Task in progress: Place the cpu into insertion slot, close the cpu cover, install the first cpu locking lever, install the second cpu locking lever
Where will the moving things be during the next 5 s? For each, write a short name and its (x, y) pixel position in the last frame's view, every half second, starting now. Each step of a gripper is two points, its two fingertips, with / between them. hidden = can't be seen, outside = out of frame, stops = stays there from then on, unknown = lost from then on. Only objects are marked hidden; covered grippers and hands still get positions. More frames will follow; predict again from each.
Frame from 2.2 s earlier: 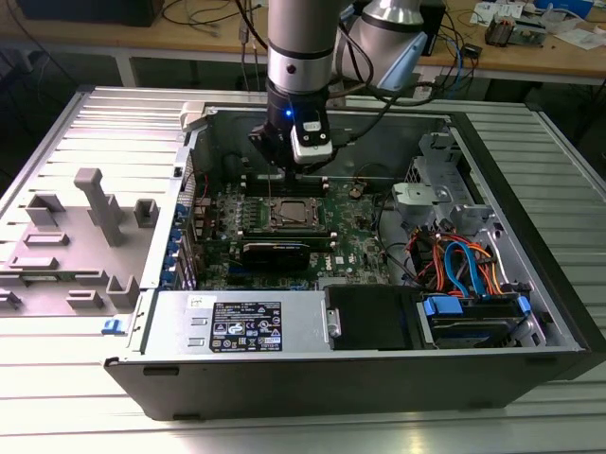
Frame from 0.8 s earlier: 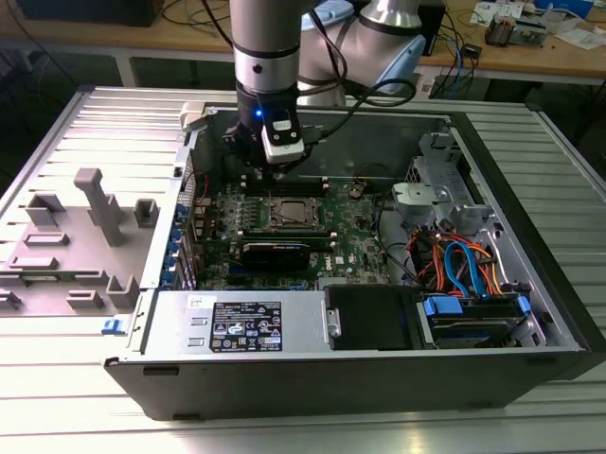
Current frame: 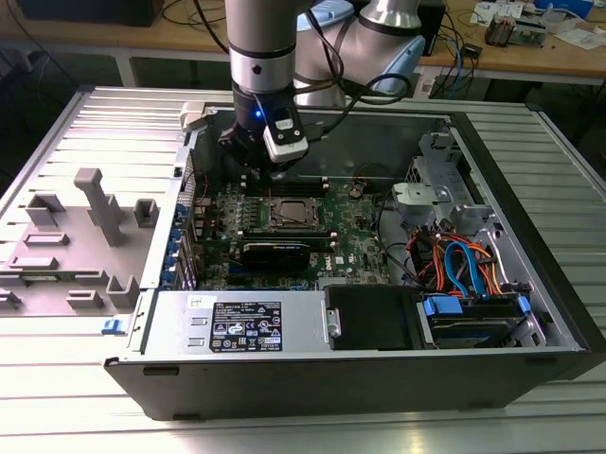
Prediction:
metal cpu locking lever: (269, 184) (269, 184) (269, 184) (269, 184) (269, 184) (269, 184) (269, 184) (276, 186) (289, 189) stops
gripper: (265, 186)/(265, 186) (265, 186)/(265, 186) (257, 186)/(257, 186) (257, 186)/(257, 186) (257, 183)/(257, 183) (258, 179)/(257, 179) (260, 176)/(259, 176) (266, 175)/(266, 175) (276, 175)/(275, 175) stops

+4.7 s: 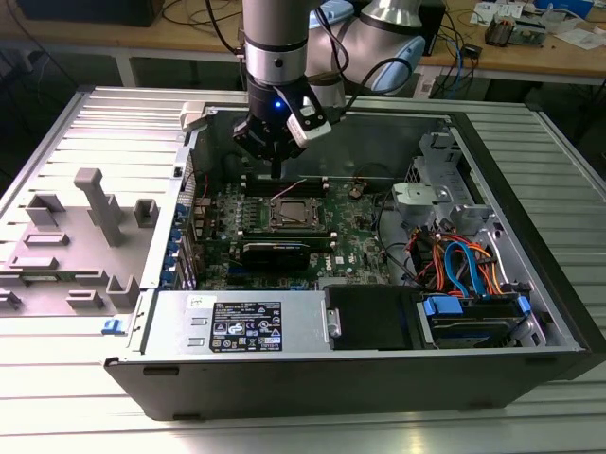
gripper: (276, 174)/(275, 174) (276, 174)/(275, 174) (276, 174)/(276, 174) (278, 177)/(278, 177) (281, 181)/(280, 181) (284, 184)/(284, 184) (285, 186)/(285, 186) (285, 187)/(285, 187) (285, 187)/(285, 187) (287, 187)/(287, 187) (290, 188)/(289, 188)

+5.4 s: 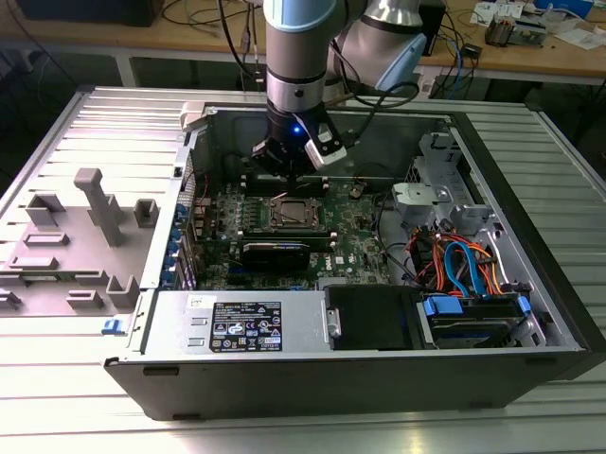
gripper: (291, 190)/(291, 190) (295, 190)/(295, 190) (297, 191)/(297, 191) (298, 190)/(298, 190) (301, 192)/(301, 192) stops

